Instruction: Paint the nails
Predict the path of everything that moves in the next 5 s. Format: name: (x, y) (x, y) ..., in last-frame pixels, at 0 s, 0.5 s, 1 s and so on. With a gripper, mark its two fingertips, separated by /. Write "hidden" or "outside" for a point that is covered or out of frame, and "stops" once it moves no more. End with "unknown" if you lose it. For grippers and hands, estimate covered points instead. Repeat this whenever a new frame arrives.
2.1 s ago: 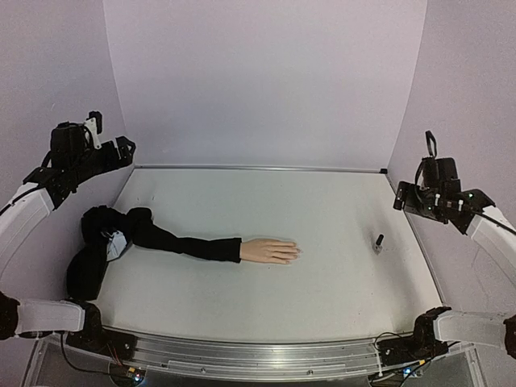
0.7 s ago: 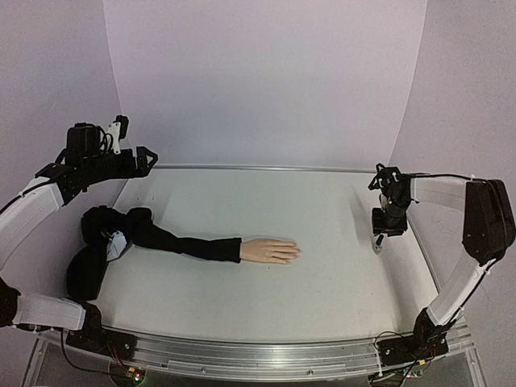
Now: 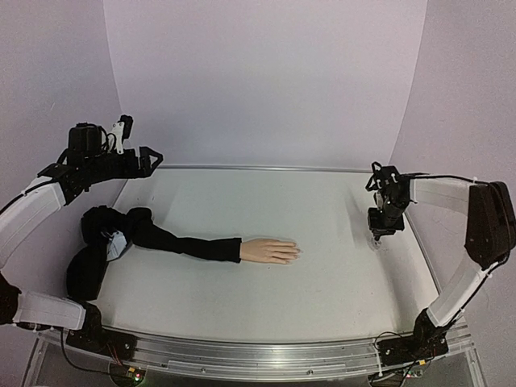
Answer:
clear nail polish bottle: (375, 244) (321, 238) (282, 236) (278, 241) (280, 244) (276, 237) (263, 214) (256, 206) (255, 206) (254, 216) (254, 218)
black brush cap: (377, 235) (326, 229) (288, 226) (284, 231) (284, 232) (281, 223) (269, 199) (261, 191) (259, 191) (257, 201) (256, 202)
left gripper: (163, 158)/(161, 156) (226, 207)/(226, 205) (274, 243)/(274, 239) (279, 245)/(279, 239) (281, 248)/(281, 243) (278, 242)/(278, 237) (268, 218)/(265, 213) (262, 209)/(257, 203) (261, 209)/(256, 203) (258, 222)/(255, 214) (256, 224)/(254, 216)
right gripper: (375, 235)/(381, 235) (325, 231)/(325, 228) (287, 230)/(283, 224) (282, 234)/(278, 228) (282, 234)/(277, 228) (278, 225)/(275, 221) (269, 201)/(269, 196) (259, 188)/(258, 182) (252, 192)/(250, 187) (250, 205)/(249, 200) (248, 206)/(248, 200)

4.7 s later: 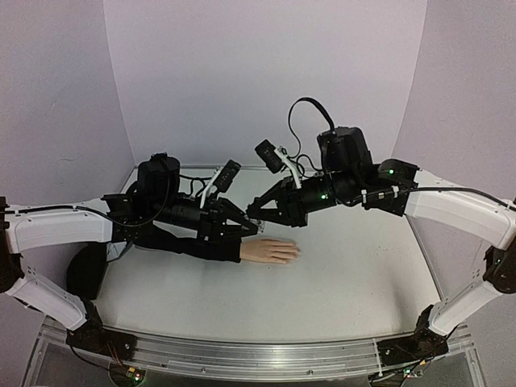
clear nail polish bottle: (256, 226) (253, 214) (250, 202) (250, 200) (253, 208) (252, 205) (252, 205) (255, 214) (248, 192) (248, 184) (253, 194)
black brush cap: (256, 209) (255, 198) (254, 187) (254, 185) (255, 193) (254, 189) (254, 189) (256, 197) (248, 176) (251, 169) (256, 178)
left gripper: (256, 232)/(255, 224) (256, 219)/(253, 212) (256, 206)/(251, 200) (256, 204)/(251, 198) (256, 215)/(254, 207) (256, 210)/(253, 203) (257, 209)/(252, 203) (259, 220)/(256, 213) (252, 198)/(248, 191) (255, 189)/(249, 183) (259, 199)/(254, 192)
right gripper: (248, 214)/(248, 208) (248, 202)/(248, 196) (248, 189)/(247, 184) (248, 193)/(248, 186) (247, 214)/(249, 204) (250, 195)/(252, 187) (252, 183)/(252, 179) (250, 201)/(250, 196) (249, 205)/(249, 201) (250, 183)/(249, 178) (251, 178)/(250, 173)

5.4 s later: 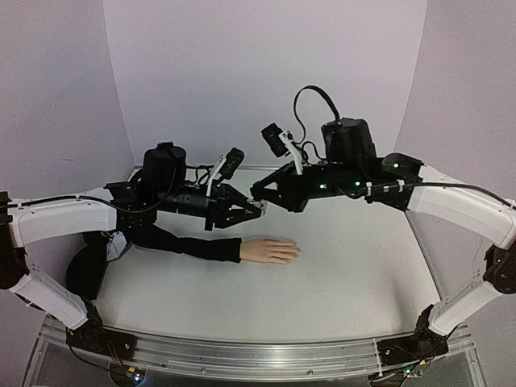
clear nail polish bottle: (257, 207) (252, 195) (247, 182) (246, 182) (245, 189) (245, 211) (247, 199) (250, 188) (252, 198) (252, 219) (244, 190)
black brush cap: (258, 191) (253, 179) (249, 166) (249, 167) (247, 173) (244, 194) (249, 183) (253, 173) (254, 183) (251, 202) (248, 176)
left gripper: (260, 214)/(257, 207) (257, 200)/(252, 194) (253, 187)/(247, 181) (252, 186)/(247, 180) (250, 194)/(245, 188) (247, 218)/(244, 210) (252, 205)/(248, 198) (257, 192)/(251, 186) (257, 204)/(252, 197) (253, 227)/(251, 219) (251, 195)/(245, 189)
right gripper: (252, 193)/(252, 188) (251, 182)/(251, 178) (249, 172)/(250, 167) (246, 170)/(246, 165) (241, 174)/(240, 169) (238, 196)/(238, 190) (243, 183)/(243, 178) (248, 171)/(247, 166) (247, 182)/(246, 177) (246, 203)/(246, 197) (259, 176)/(259, 172)

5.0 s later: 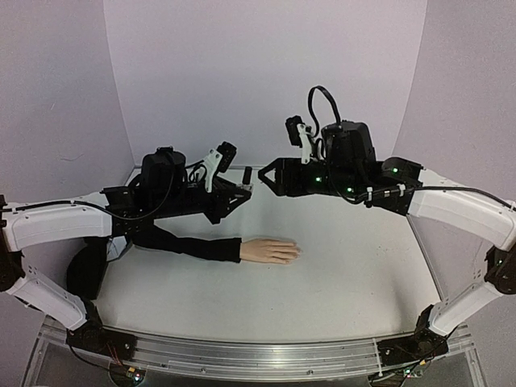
clear nail polish bottle: (244, 190) (245, 191) (247, 203) (245, 206) (241, 187) (240, 188) (240, 197) (237, 207) (236, 195) (237, 197) (239, 202)
black brush cap: (248, 176) (246, 175) (248, 187) (248, 189) (244, 172) (244, 173) (244, 182) (240, 190) (240, 180) (242, 183) (244, 187)
left gripper: (251, 195)/(245, 189) (249, 196)/(245, 190) (250, 210)/(247, 203) (248, 213)/(245, 206) (247, 192)/(242, 186) (247, 191)/(241, 185) (247, 203)/(241, 196) (240, 215)/(238, 207) (241, 202)/(237, 195) (243, 204)/(238, 197) (244, 209)/(240, 201)
right gripper: (259, 176)/(259, 172) (249, 173)/(248, 168) (244, 190)/(243, 185) (243, 215)/(245, 209) (254, 182)/(253, 178) (237, 177)/(236, 172) (238, 187)/(238, 182) (237, 199)/(237, 194) (245, 195)/(244, 190) (239, 189)/(237, 184) (240, 190)/(237, 186)

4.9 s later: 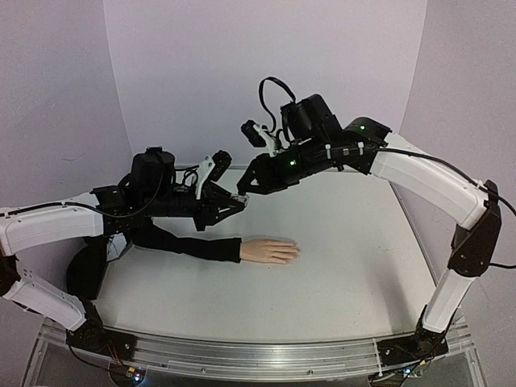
clear nail polish bottle: (239, 202) (240, 205) (241, 206) (246, 210) (244, 202) (239, 190) (241, 188) (243, 196) (244, 206) (242, 201) (241, 205)
black brush cap: (244, 186) (245, 189) (246, 191) (250, 196) (248, 188) (244, 175) (246, 173) (247, 180) (247, 189) (245, 184) (246, 190)
left gripper: (244, 208)/(239, 201) (245, 212)/(240, 204) (246, 213)/(241, 205) (249, 218)/(246, 210) (247, 209)/(244, 202) (245, 195)/(240, 189) (248, 192)/(242, 186) (248, 201)/(243, 194) (248, 212)/(244, 205) stops
right gripper: (240, 189)/(238, 185) (238, 193)/(235, 189) (240, 195)/(236, 190) (244, 200)/(241, 195) (246, 196)/(244, 191) (247, 190)/(246, 185) (242, 177)/(240, 172) (240, 191)/(240, 186) (239, 210)/(240, 205) (243, 201)/(242, 196) (237, 190)/(234, 185)

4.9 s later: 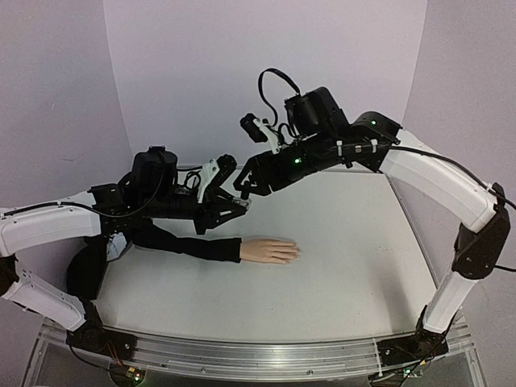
clear nail polish bottle: (241, 205) (240, 206) (239, 206) (240, 207) (245, 213) (245, 215) (244, 215) (216, 181) (218, 157) (224, 160) (223, 163)
black brush cap: (246, 189) (245, 191) (245, 191) (246, 192) (252, 197) (255, 198) (262, 197) (314, 203) (306, 235) (307, 243) (306, 244)
left gripper: (246, 212)/(241, 205) (245, 213)/(240, 205) (244, 213)/(239, 206) (245, 214)/(240, 207) (248, 221)/(244, 213) (247, 225)/(243, 216) (247, 225)/(243, 216) (223, 189)/(215, 182) (225, 163)/(216, 157) (231, 165)/(223, 160) (230, 168)/(221, 162)
right gripper: (237, 189)/(234, 185) (238, 196)/(234, 191) (240, 198)/(236, 194) (243, 198)/(239, 193) (248, 202)/(244, 197) (252, 203)/(248, 198) (258, 201)/(255, 196) (312, 206)/(309, 202) (304, 238)/(301, 234) (305, 246)/(302, 242) (303, 247)/(300, 243)

